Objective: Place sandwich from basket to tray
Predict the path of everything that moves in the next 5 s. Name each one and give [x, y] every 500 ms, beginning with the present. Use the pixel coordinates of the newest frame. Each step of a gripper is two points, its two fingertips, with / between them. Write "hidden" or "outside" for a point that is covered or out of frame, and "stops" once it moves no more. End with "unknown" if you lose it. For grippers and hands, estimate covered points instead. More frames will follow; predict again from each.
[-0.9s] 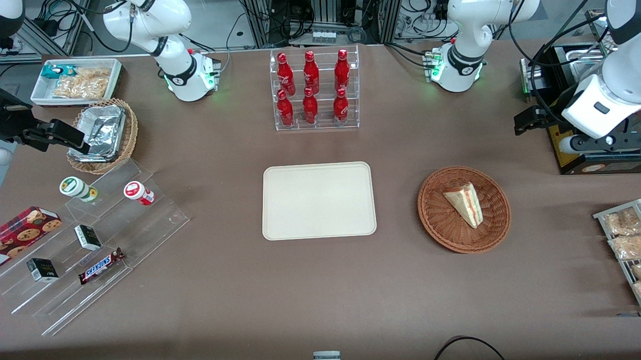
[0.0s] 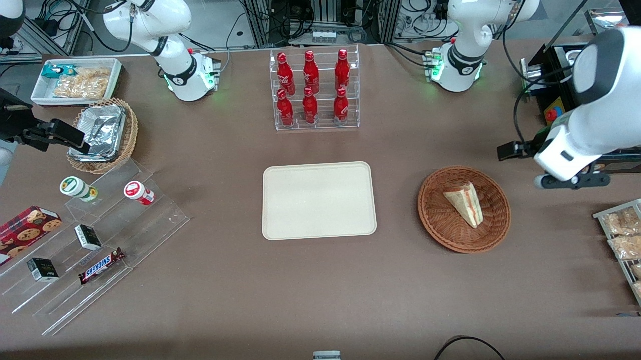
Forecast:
wrapped triangular sandwich: [465, 204] [465, 204] [465, 204] [465, 205] [465, 206] [465, 206] [457, 205] [430, 203] [404, 201] [369, 199] [331, 197]
gripper: [501, 158]/[537, 155] [483, 176]/[516, 174] [468, 187]/[497, 183] [458, 194]/[480, 180] [457, 199]/[476, 183] [455, 200]/[472, 185] [462, 198]/[467, 193] [457, 189]/[461, 187] [409, 181]/[413, 180] [362, 182]/[366, 181] [328, 180]/[332, 179]

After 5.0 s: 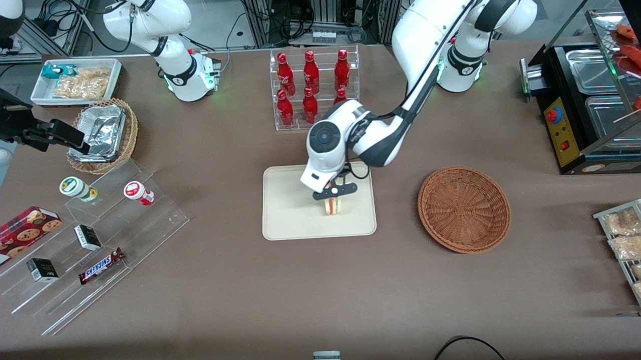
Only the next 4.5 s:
gripper: [329, 180]/[333, 179] [321, 184]/[325, 183] [317, 187]/[323, 186] [306, 188]/[330, 182] [335, 187]/[363, 178] [362, 194]/[391, 185] [385, 191]/[416, 181] [444, 173]/[480, 169] [495, 144]/[534, 143] [521, 137]/[563, 135]

